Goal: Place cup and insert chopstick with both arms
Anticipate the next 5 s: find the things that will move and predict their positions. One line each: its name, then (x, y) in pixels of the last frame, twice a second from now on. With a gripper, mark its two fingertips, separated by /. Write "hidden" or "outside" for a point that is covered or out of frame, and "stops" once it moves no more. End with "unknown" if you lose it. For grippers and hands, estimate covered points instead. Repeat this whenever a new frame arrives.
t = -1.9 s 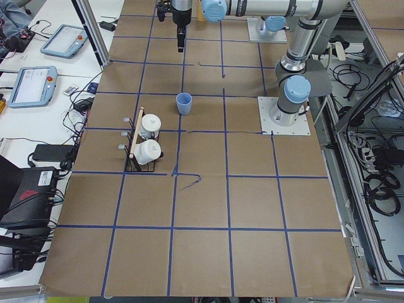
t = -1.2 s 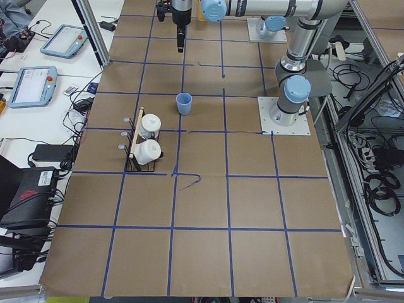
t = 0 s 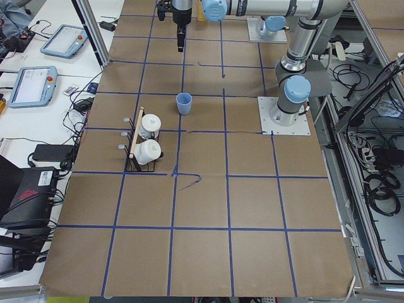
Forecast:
light blue cup: (184, 104) (184, 104) (184, 104) (184, 104) (184, 104) (184, 98) (183, 84) (184, 75) (185, 67) (186, 60) (186, 58)
robot's left gripper: (181, 53)/(181, 40) (179, 62)/(181, 49) (182, 97)/(183, 83) (180, 112)/(180, 98) (183, 115)/(182, 103) (184, 112)/(184, 110) (182, 96)/(182, 95) (187, 67)/(186, 67) (189, 59)/(188, 59) (189, 60)/(189, 59) (187, 59)/(186, 53)

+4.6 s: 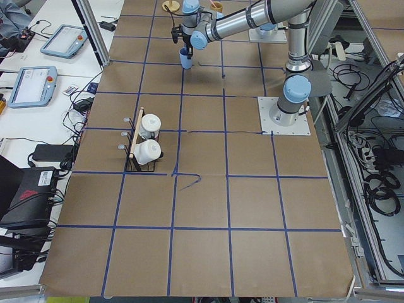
robot's left gripper: (189, 60)/(189, 59) (184, 56)/(183, 47) (171, 45)/(171, 33) (162, 52)/(165, 39) (168, 55)/(170, 43) (176, 53)/(175, 41) (177, 54)/(177, 42) stops
robot's right gripper: outside outside outside outside outside outside outside (175, 9)/(175, 9) (174, 12)/(174, 12) (174, 14)/(174, 14) (175, 16)/(175, 15)

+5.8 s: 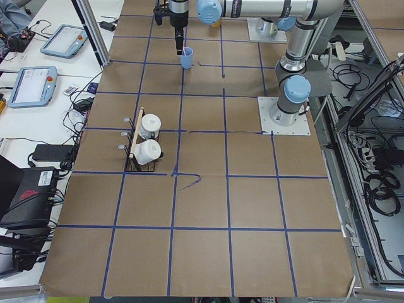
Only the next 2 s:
robot's right gripper: (172, 10)/(175, 4) outside outside outside outside

